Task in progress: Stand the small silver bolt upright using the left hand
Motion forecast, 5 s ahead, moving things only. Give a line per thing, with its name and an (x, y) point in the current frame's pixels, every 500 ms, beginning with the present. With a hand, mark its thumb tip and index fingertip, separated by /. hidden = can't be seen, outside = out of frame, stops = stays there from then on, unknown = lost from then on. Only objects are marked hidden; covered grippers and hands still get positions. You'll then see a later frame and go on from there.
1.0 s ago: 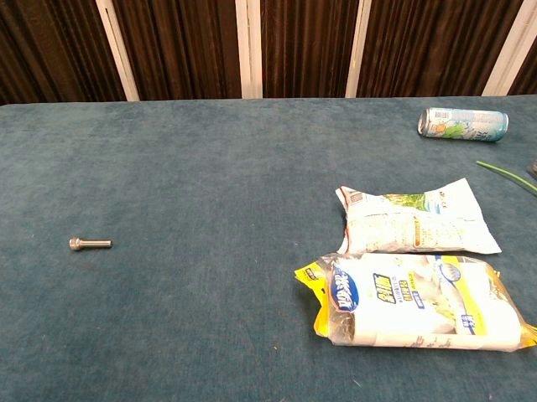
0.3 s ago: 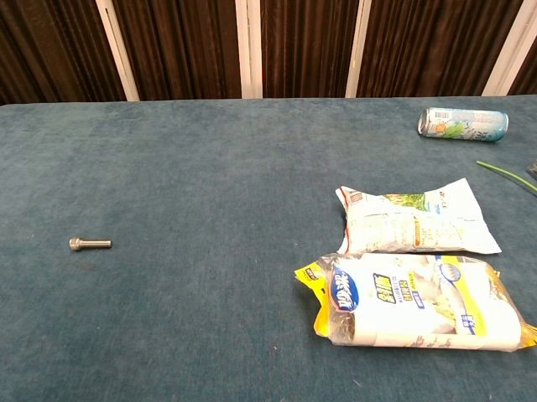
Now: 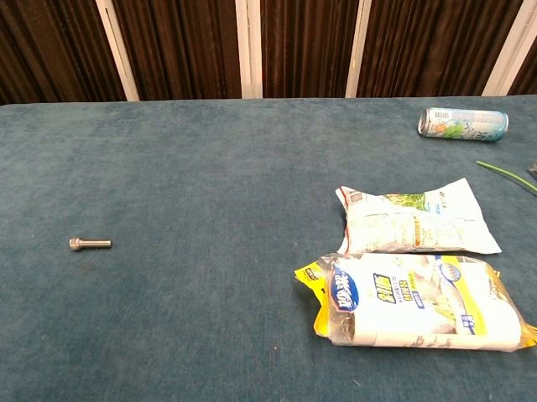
small silver bolt: (89, 244) (89, 244) (89, 244) (89, 244) (89, 244) (89, 244) (89, 244) (89, 244) (89, 244) (91, 243) (83, 209)
left robot hand: outside outside (0, 178)/(13, 136) (55, 216)/(74, 176) (85, 243)/(101, 210) (95, 248)/(107, 222) (101, 255)/(110, 234) (102, 250)/(106, 236) (106, 250)/(109, 238) (107, 249)/(110, 239) (93, 209)/(95, 199)

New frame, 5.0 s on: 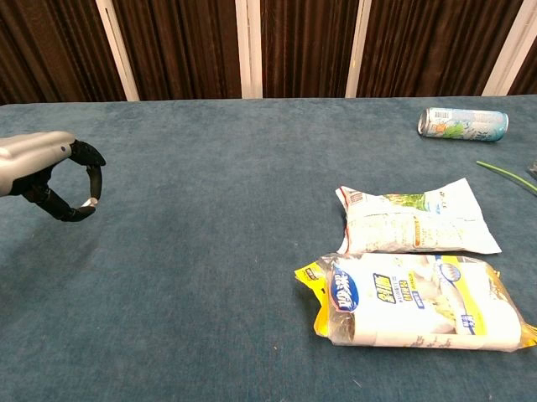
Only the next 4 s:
small silver bolt: (83, 209) (85, 206) (86, 213) (85, 222) (82, 233) (81, 240) stops
left robot hand: (93, 209)/(95, 199) (88, 201)/(89, 191) (85, 206)/(86, 197) (83, 216)/(84, 207) (78, 225)/(81, 215) (67, 225)/(77, 210) (44, 201)/(76, 166) outside outside

